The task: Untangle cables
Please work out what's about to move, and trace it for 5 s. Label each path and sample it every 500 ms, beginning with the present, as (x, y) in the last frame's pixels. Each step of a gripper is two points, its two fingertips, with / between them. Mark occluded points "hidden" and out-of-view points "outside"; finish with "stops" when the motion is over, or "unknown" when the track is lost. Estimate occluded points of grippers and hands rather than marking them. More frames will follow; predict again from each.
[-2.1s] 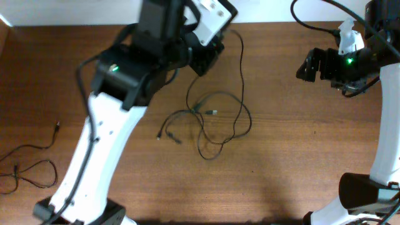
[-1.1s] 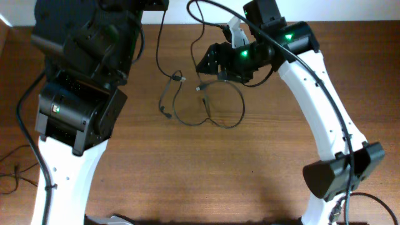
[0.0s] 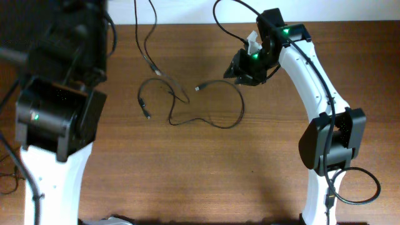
long black cable: (154, 47) (58, 69) (38, 92) (55, 116) (32, 99) (33, 105) (40, 115) (44, 121) stops
short black cable: (191, 104) (191, 104) (191, 104) (191, 104) (191, 104) (191, 104) (191, 104) (191, 104) (186, 87) (174, 43) hidden
robot's left gripper: outside outside outside (17, 129)/(17, 129) outside (17, 104)/(41, 85) (63, 19)/(103, 13) (183, 101)/(193, 114) (193, 121)/(193, 121) outside (28, 45)/(28, 45)
robot's right gripper: (225, 76)/(235, 82) (227, 83)/(240, 88) (227, 85)/(240, 89) (228, 87)/(242, 91) (228, 87)/(242, 91) (228, 89)/(242, 93) (292, 68)/(315, 74) (311, 76)/(334, 85) (308, 76)/(331, 85) stops

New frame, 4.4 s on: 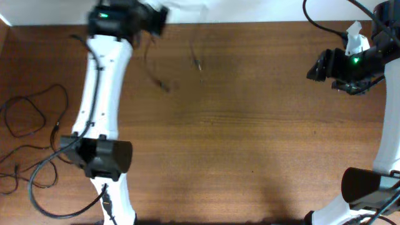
short black cable: (174, 43) hidden hidden hidden (71, 52) stops
robot's left gripper: (162, 14)/(162, 14) (6, 31)/(6, 31) outside (24, 49)/(50, 35) (44, 22)/(83, 10) (62, 27)/(101, 18) (63, 27)/(101, 18) (63, 28)/(101, 18) (63, 28)/(101, 18) (64, 34)/(102, 24) (81, 104)/(120, 101)
robot's right gripper: (308, 76)/(331, 85) (308, 79)/(330, 88) (308, 79)/(330, 88) (297, 82)/(321, 89) (305, 84)/(336, 91) (330, 124)/(375, 125) (298, 119)/(334, 112) (282, 137)/(313, 132) (284, 138)/(316, 134) stops

